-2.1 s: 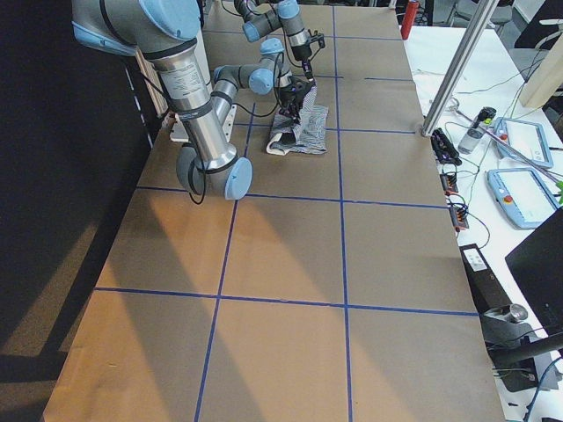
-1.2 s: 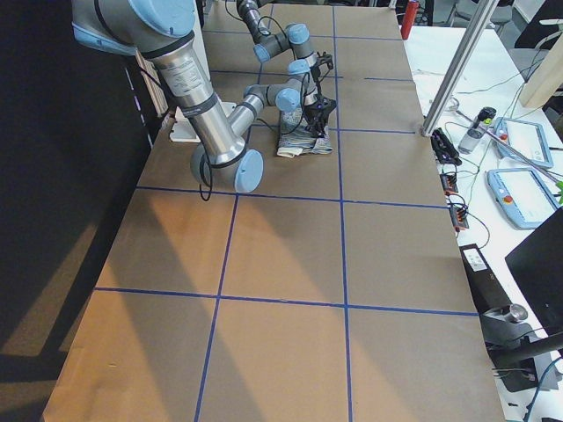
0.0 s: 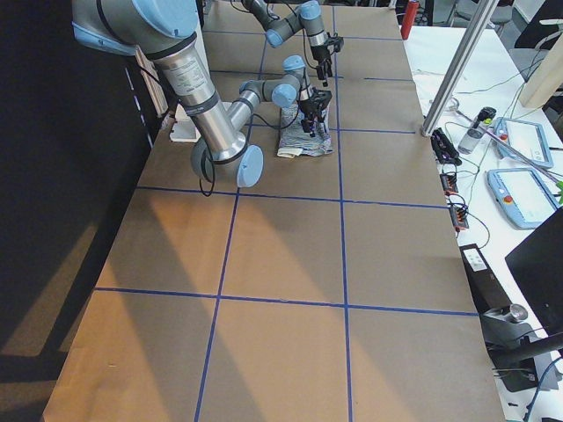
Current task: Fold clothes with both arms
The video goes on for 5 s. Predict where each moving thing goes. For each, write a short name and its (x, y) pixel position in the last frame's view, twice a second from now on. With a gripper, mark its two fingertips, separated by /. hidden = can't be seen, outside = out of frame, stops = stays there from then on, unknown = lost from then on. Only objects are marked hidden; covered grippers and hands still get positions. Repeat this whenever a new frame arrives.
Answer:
robot's left gripper: (330, 78)/(326, 87) (330, 78)/(326, 87) (329, 80)/(325, 89) (321, 95)/(319, 105) (320, 104)/(319, 115) (330, 100)/(330, 111) (345, 90)/(344, 101) (343, 78)/(339, 88) (325, 61)/(319, 69) (322, 58)/(315, 66) (322, 57)/(317, 66)
robot's right gripper: (321, 124)/(314, 137) (324, 134)/(318, 147) (346, 148)/(340, 159) (355, 144)/(350, 157) (355, 142)/(350, 155) (355, 143)/(350, 156) (354, 144)/(349, 157) (350, 151)/(347, 165) (327, 184)/(329, 202) (296, 245)/(303, 270) (266, 287)/(269, 317)

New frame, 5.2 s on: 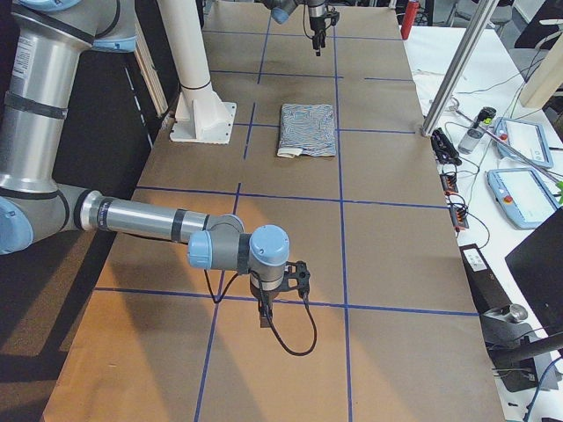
robot's left gripper: (323, 50)/(318, 58) (319, 15)/(315, 23) (314, 0)/(313, 8) outside/(312, 2) outside outside/(310, 1) outside/(307, 3) stops
robot's right gripper: (263, 290)/(265, 321) (263, 290)/(264, 321) (263, 290)/(265, 321) (264, 289)/(266, 320) (266, 287)/(269, 318) (267, 287)/(269, 317) (267, 286)/(270, 317) (271, 283)/(274, 313) (272, 280)/(277, 310) (271, 282)/(275, 312) (269, 283)/(273, 314)

